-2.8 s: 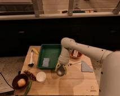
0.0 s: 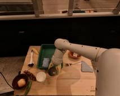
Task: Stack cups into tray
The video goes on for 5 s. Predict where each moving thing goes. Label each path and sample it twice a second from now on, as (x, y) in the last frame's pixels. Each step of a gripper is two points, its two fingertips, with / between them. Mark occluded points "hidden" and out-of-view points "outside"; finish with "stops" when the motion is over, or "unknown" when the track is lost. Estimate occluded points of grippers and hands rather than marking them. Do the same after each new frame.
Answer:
green jar with metal lid: (53, 71) (52, 72) (54, 69) (53, 64) (53, 60) (52, 59) (52, 58) (51, 58) (51, 58) (51, 58) (51, 61)
robot's right gripper: (53, 74)/(52, 73) (54, 76)/(49, 73) (54, 71)/(52, 70) (52, 66)/(52, 65) (52, 62)/(51, 61) (51, 61)/(51, 60) (51, 60)/(51, 59) (50, 59)/(50, 59) (52, 62)/(48, 56) (54, 64)/(48, 54) (54, 63)/(47, 54)

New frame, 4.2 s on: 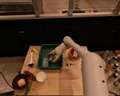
green jar with metal lid: (51, 58) (51, 58) (51, 63) stops
robot's right gripper: (53, 63)/(48, 55) (54, 63)/(47, 54) (54, 63)/(47, 54) (54, 62)/(47, 53) (54, 61)/(47, 52) (54, 61)/(47, 52) stops

